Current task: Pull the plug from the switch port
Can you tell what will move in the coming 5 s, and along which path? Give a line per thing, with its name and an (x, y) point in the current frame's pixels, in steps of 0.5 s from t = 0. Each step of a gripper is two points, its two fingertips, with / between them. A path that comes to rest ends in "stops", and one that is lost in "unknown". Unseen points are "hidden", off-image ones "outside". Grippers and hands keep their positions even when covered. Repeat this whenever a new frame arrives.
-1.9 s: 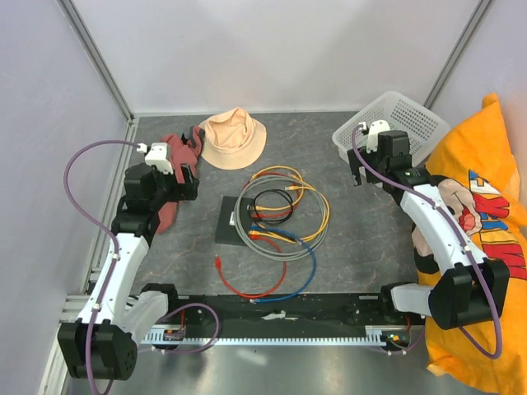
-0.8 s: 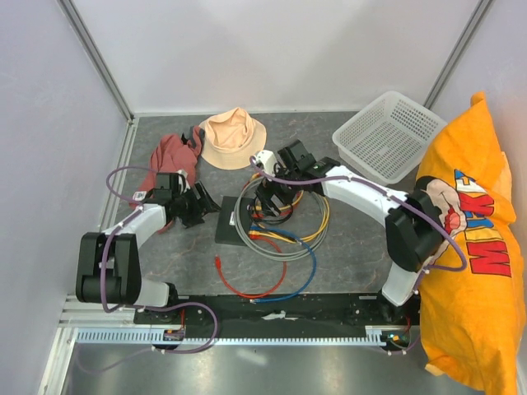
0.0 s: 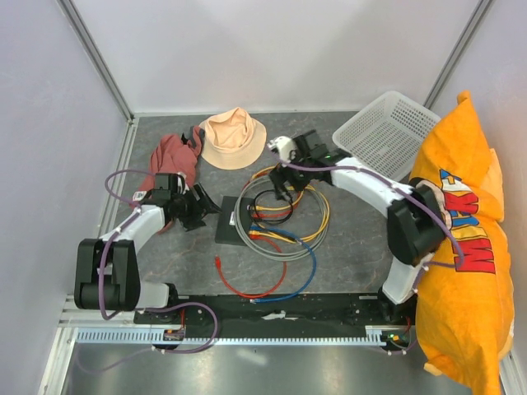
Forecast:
black network switch: (236, 221) (236, 221) (236, 220) (236, 220) (232, 219) (231, 214) (231, 209) (230, 204) (230, 197) (227, 182) (222, 179)
grey coiled cable: (281, 218) (281, 218) (281, 218) (281, 217) (278, 217) (271, 216) (272, 215) (271, 211) (271, 209) (272, 204) (270, 202)
black coiled cable: (273, 207) (273, 207) (273, 206) (273, 206) (271, 205) (267, 203) (267, 202) (266, 198) (268, 196) (267, 189) (266, 188)
blue cable: (288, 263) (288, 263) (288, 263) (289, 263) (287, 263) (281, 257) (281, 255) (277, 251) (275, 248) (271, 239) (266, 234)
red cable: (254, 271) (254, 271) (256, 270) (260, 268) (260, 267) (252, 260) (251, 258) (246, 252) (242, 247) (235, 235) (231, 229)
yellow cable: (295, 214) (295, 214) (295, 214) (295, 213) (292, 213) (284, 208) (285, 209) (284, 207) (285, 208) (284, 205) (282, 203)
robot's left gripper: (205, 222)/(220, 210) (205, 231)/(220, 219) (203, 235)/(218, 222) (199, 232)/(214, 219) (201, 230)/(216, 217) (209, 236)/(220, 219) (217, 233)/(220, 217) (216, 225)/(218, 207) (215, 208)/(216, 198) (213, 190)/(213, 184) (205, 177)/(207, 171)
robot's right gripper: (276, 197)/(290, 182) (279, 218)/(287, 197) (258, 245)/(262, 221) (267, 237)/(269, 224) (262, 232)/(262, 229) (253, 221)/(254, 218) (255, 221)/(257, 219) (252, 216)/(254, 215) (250, 211)/(251, 210) (246, 212)/(258, 199) (269, 178)/(282, 159)

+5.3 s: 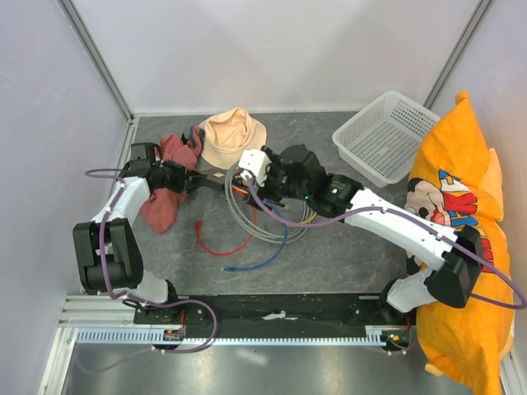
black network switch: (218, 180) (217, 184) (216, 185) (217, 180) (248, 178) (265, 187) (267, 190) (267, 194) (266, 199) (262, 204) (258, 209)
grey coiled cable: (268, 202) (273, 202) (276, 201) (277, 197) (304, 193) (321, 196) (324, 198) (324, 199) (322, 199) (316, 204) (308, 210)
black coiled cable: (265, 190) hidden hidden hidden (305, 188) (306, 196) (309, 201) (309, 203) (308, 207) (306, 210) (303, 211)
blue cable: (263, 232) (267, 231) (271, 231) (273, 227) (304, 219) (326, 221) (329, 224) (330, 225) (331, 225) (329, 220) (324, 215)
red cable: (230, 228) (235, 228) (239, 228) (242, 225) (274, 218) (297, 221) (302, 224) (304, 226) (309, 220) (308, 198) (291, 170)
red cable: hidden hidden (270, 182) hidden (309, 181) (309, 193) (310, 201) (310, 203) (312, 207) (313, 209) (309, 210)
yellow cable: (280, 202) (282, 200) (284, 198) (286, 197) (311, 195) (323, 199) (324, 202) (324, 203) (323, 205) (320, 206) (317, 205)
yellow cable: (277, 183) (277, 179) (278, 176) (279, 176) (302, 177) (316, 187) (319, 193) (319, 195) (319, 199) (315, 202) (310, 201)
robot's left gripper: (204, 182)/(205, 175) (204, 185)/(205, 178) (205, 186)/(205, 179) (204, 186)/(205, 179) (209, 176)/(216, 157) (232, 182)/(240, 200) (247, 179)/(252, 199) (253, 176)/(256, 186) (258, 186)/(259, 189) (246, 183)/(248, 182) (243, 198)/(245, 194)
robot's right gripper: (248, 198)/(259, 168) (224, 200)/(229, 171) (224, 203)/(228, 176) (222, 186)/(223, 182) (263, 173)/(265, 167) (272, 180)/(273, 175) (275, 183)/(276, 177) (275, 186)/(275, 180) (268, 187)/(270, 168) (258, 164)/(264, 139) (269, 203)/(271, 181)

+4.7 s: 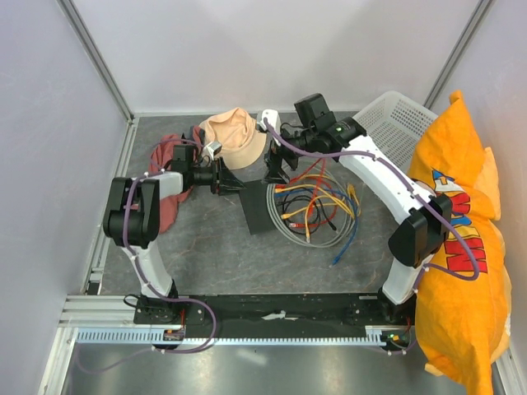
black network switch: (260, 206) (256, 211) (251, 214) (251, 214) (251, 214) (251, 214) (251, 211) (248, 197) (246, 188) stops
grey coiled cable: (311, 209) (306, 211) (302, 209) (302, 208) (302, 207) (302, 207) (301, 206) (299, 201) stops
black coiled cable: (306, 211) (301, 211) (297, 211) (296, 211) (296, 211) (296, 211) (294, 211) (289, 204) (285, 199) stops
blue cable: (326, 216) (323, 214) (319, 213) (319, 213) (319, 213) (319, 213) (317, 214) (313, 213) stops
red cable: (305, 183) (282, 161) (264, 163) (263, 163) (263, 163) (263, 163) (264, 162) (270, 156) (275, 151) stops
red cable: (313, 210) (306, 211) (301, 210) (301, 210) (301, 210) (301, 210) (301, 210) (298, 206) stops
yellow cable: (319, 206) (315, 205) (313, 205) (313, 205) (313, 205) (313, 205) (312, 205) (309, 202) stops
yellow cable: (312, 202) (308, 200) (304, 198) (304, 198) (304, 198) (304, 198) (303, 198) (300, 192) stops
robot's left gripper: (245, 189)/(246, 187) (240, 196)/(242, 192) (221, 201)/(234, 191) (215, 175)/(230, 173) (250, 212)/(251, 212) (254, 228)/(254, 228) (250, 241)/(250, 241) (232, 205)/(232, 205) (227, 185)/(227, 185) (226, 186)/(226, 186) (239, 182)/(239, 182)
robot's right gripper: (262, 181)/(266, 157) (274, 210)/(276, 189) (285, 227)/(288, 206) (275, 170)/(288, 154) (273, 185)/(286, 173) (280, 199)/(292, 187) (282, 210)/(294, 197) (270, 217)/(281, 203) (249, 230)/(257, 211) (263, 218)/(272, 198) (262, 222)/(267, 209)

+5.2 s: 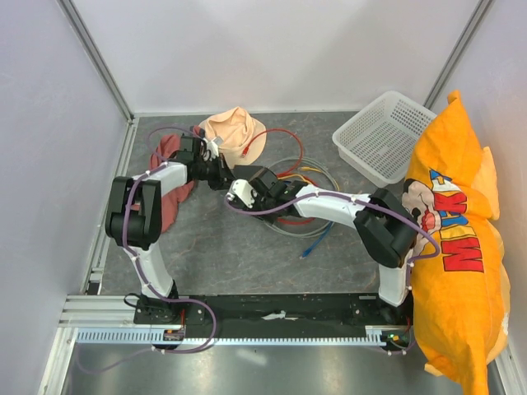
robot's left gripper: (241, 186)/(241, 186) (224, 201)/(224, 201) (224, 173)/(224, 173) (242, 166)/(245, 166) (241, 188)/(242, 188) (241, 191)/(242, 191) (241, 190)/(243, 190) (244, 190)/(245, 190) stops
robot's right gripper: (260, 220)/(262, 214) (236, 246)/(236, 239) (258, 187)/(263, 176) (267, 200)/(269, 193) (263, 195)/(266, 191) (261, 195)/(265, 192) (260, 198)/(263, 195) stops

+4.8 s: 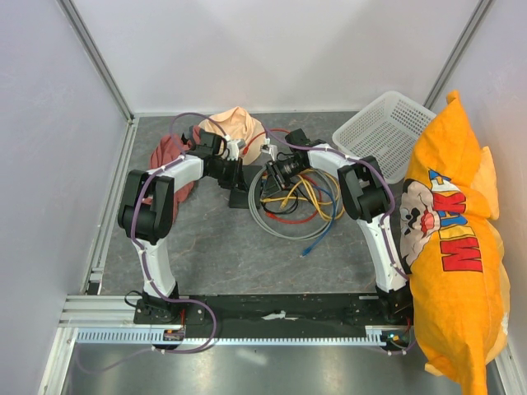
grey coiled cable: (291, 202) (292, 202) (292, 202) (292, 202) (297, 205) (298, 205) (300, 205) (303, 201) (305, 187) stops
black coiled cable: (285, 197) (285, 199) (285, 199) (285, 199) (289, 203) (291, 205) (292, 206) (294, 202) (302, 196) (302, 200) (301, 204)
blue cable: (309, 211) (310, 211) (310, 211) (310, 211) (313, 214) (314, 216) (316, 216) (324, 206) (331, 190) (326, 205) (326, 207)
red cable: (275, 151) (275, 151) (275, 151) (275, 151) (280, 155) (282, 156) stops
yellow cable: (306, 198) (306, 199) (306, 199) (306, 199) (309, 202) (314, 204) (324, 205) (334, 193) (347, 170) (359, 201) (360, 206)
yellow cable: (299, 188) (299, 188) (299, 188) (299, 188) (303, 191) (305, 193) (308, 193) (316, 188) (310, 171) (318, 187) (318, 190)
robot's right gripper: (262, 198)/(264, 197) (262, 200)/(264, 198) (262, 201)/(262, 200) (263, 201)/(263, 201) (266, 204)/(267, 203) (272, 208)/(272, 207) (287, 219)/(287, 218) (301, 189)/(301, 188) (307, 139)/(307, 139) (354, 127)/(355, 126) (367, 187)/(368, 187)

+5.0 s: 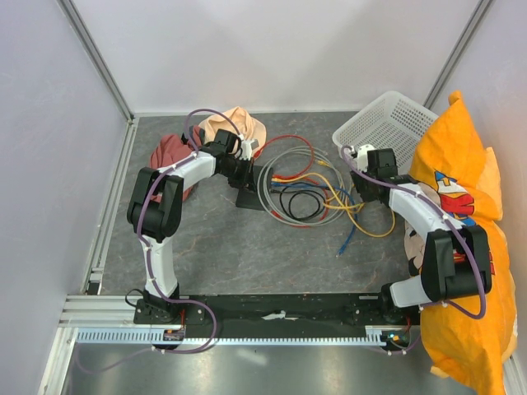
black network switch: (254, 188) (254, 188) (254, 188) (254, 188) (254, 187) (254, 185) (254, 185) (253, 192) (251, 206) stops
grey coiled cable: (302, 186) (302, 186) (302, 186) (302, 188) (299, 195) (291, 205) (291, 204) (294, 210) (300, 224) stops
black coiled cable: (301, 204) (299, 204) (299, 204) (299, 204) (297, 204) (293, 202) (292, 202) (292, 208) (291, 220) stops
blue cable: (326, 207) (326, 207) (326, 207) (326, 207) (325, 208) (317, 212) (315, 212) (318, 216) (322, 223) stops
red cable: (285, 156) (285, 156) (285, 156) (285, 156) (285, 156) (285, 156) (285, 156) (284, 161) (282, 172) stops
red cable: (302, 204) (302, 204) (302, 204) (302, 204) (301, 204) (298, 203) (298, 203) (299, 209) (300, 221) stops
yellow cable: (360, 207) (345, 200) (345, 200) (345, 200) (343, 202) (335, 209) (334, 210) (333, 213) (331, 218) stops
yellow cable: (318, 190) (318, 192) (318, 192) (318, 192) (317, 192) (315, 194) (315, 195) (315, 199) (315, 207) stops
robot's left gripper: (257, 192)/(257, 192) (257, 192)/(257, 192) (256, 192)/(256, 192) (252, 192)/(252, 192) (231, 195)/(231, 195) (231, 192)/(231, 192) (242, 168)/(242, 168) (248, 179)/(248, 179) (244, 193)/(244, 193) (244, 189)/(244, 189) (246, 189)/(246, 189)
robot's right gripper: (360, 195)/(370, 191) (322, 148)/(340, 139) (277, 158)/(288, 153) (262, 168)/(272, 165) (250, 188)/(261, 182) (243, 222)/(255, 207) (259, 158)/(273, 146) (259, 171)/(272, 161) (252, 195)/(264, 184) (270, 179)/(278, 169) (277, 191)/(282, 180)

